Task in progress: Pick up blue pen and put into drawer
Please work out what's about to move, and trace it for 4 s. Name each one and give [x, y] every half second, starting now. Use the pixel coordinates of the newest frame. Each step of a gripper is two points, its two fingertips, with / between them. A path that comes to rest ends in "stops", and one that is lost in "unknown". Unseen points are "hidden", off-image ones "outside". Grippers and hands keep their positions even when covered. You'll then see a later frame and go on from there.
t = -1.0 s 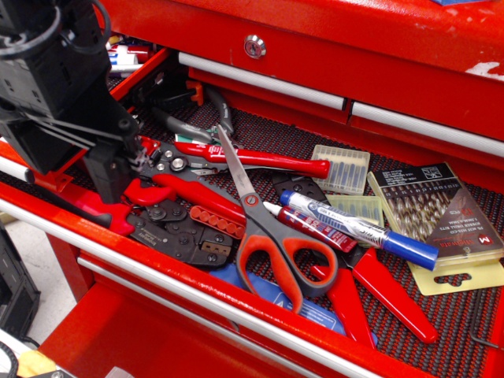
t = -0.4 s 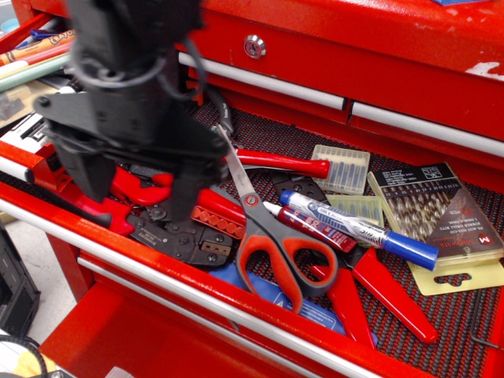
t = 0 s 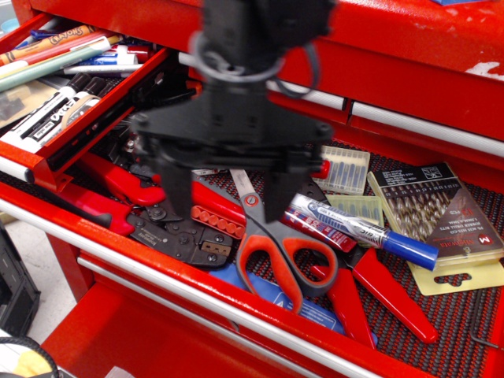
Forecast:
blue and white marker pen: [359, 228] [359, 228] [359, 228] [359, 226] [358, 223] [338, 208] [239, 123] [114, 68] [41, 58]
black robot gripper: [180, 218]/[272, 221] [286, 235]/[358, 222] [356, 234]/[407, 215] [354, 244]/[396, 224] [351, 254]/[385, 232] [335, 231]/[355, 217] [221, 132]/[254, 132] [100, 87]/[117, 84] [39, 84]/[24, 69]

